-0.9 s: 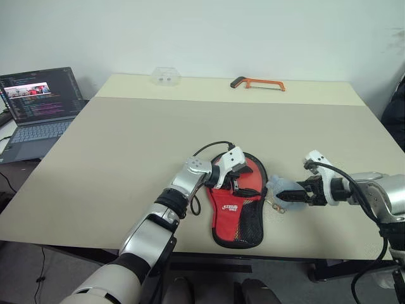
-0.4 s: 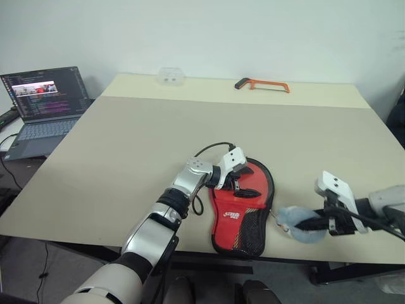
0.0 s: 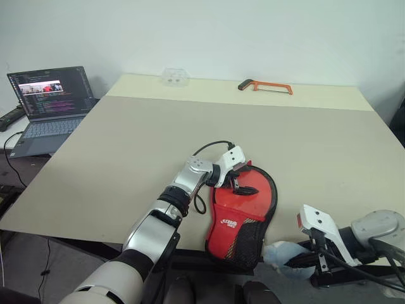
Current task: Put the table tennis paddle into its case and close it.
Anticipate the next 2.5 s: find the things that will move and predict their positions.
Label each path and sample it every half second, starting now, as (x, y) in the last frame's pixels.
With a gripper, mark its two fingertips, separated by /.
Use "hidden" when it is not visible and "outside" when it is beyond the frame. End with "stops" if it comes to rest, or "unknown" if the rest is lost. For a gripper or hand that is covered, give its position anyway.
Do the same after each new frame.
light blue plush keychain: (290, 260) (292, 279) (292, 258) (291, 237) (285, 231) (285, 231)
left gripper: (259, 191)/(252, 169) (258, 191)/(251, 169) (254, 190)/(247, 168) (247, 188)/(241, 166) (190, 182)/(186, 153) (132, 191)/(125, 161)
right gripper: (283, 264)/(287, 256) (290, 289)/(292, 279) (289, 265)/(291, 253) (287, 245)/(286, 227) (303, 227)/(299, 197) (330, 227)/(327, 193)

